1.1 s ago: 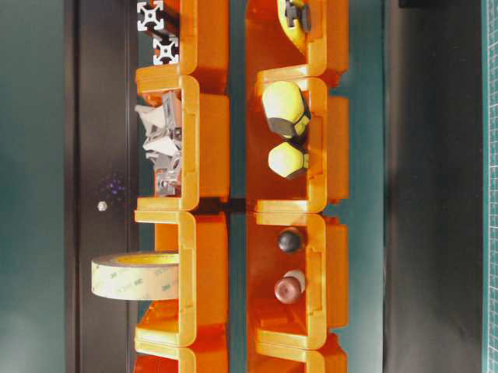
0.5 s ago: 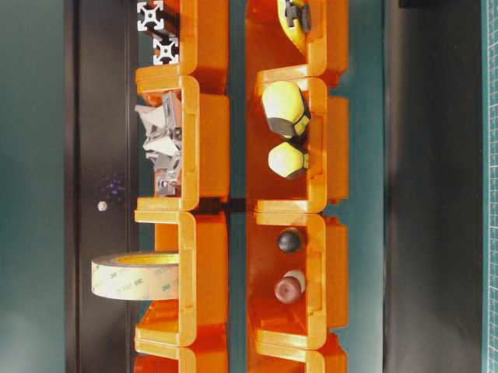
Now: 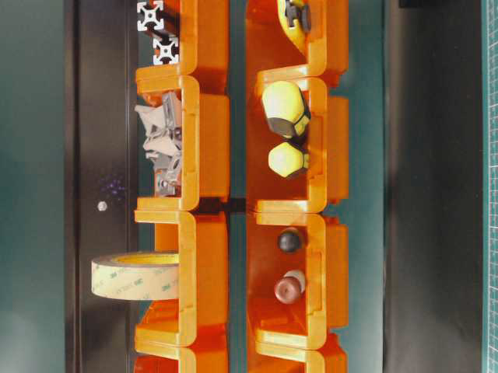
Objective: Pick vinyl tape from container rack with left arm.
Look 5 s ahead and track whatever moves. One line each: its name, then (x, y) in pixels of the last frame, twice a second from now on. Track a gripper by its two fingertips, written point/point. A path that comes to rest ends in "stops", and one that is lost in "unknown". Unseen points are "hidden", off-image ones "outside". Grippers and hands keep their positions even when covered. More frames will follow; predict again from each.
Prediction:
red vinyl tape roll: (173, 371) (173, 371) (173, 371) (132, 371) (66, 371) (2, 371) hidden (235, 314) (400, 329) (407, 325) hidden
black robot gripper: outside outside outside outside outside outside outside (231, 321)/(254, 352) (409, 342)/(435, 365) (415, 318)/(453, 358) (415, 290)/(465, 352)

